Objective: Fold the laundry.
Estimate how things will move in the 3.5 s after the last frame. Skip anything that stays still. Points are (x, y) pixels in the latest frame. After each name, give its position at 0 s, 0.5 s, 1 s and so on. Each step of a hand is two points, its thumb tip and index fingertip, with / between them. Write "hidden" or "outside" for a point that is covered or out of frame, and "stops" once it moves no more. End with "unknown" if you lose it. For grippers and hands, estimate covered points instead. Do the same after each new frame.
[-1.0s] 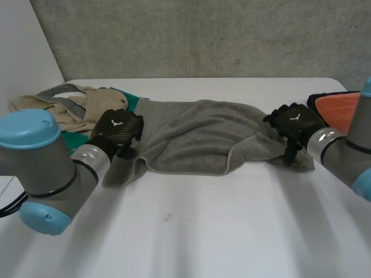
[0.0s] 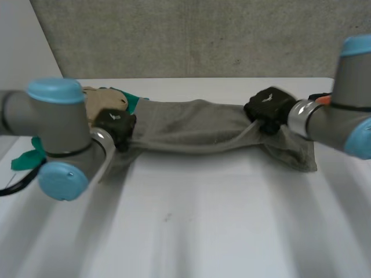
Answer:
gray towel: (208, 132) (196, 131) (215, 42) (215, 60) (207, 111) (205, 131) stops
left black robot hand: (126, 147)/(129, 138) (100, 71)/(103, 58) outside outside (96, 155)/(102, 145) (101, 155)/(108, 146) (111, 157)/(119, 146) (119, 158)/(127, 147)
right black robot hand: (261, 129)/(253, 120) (316, 74)/(311, 61) outside outside (293, 158)/(289, 147) stops

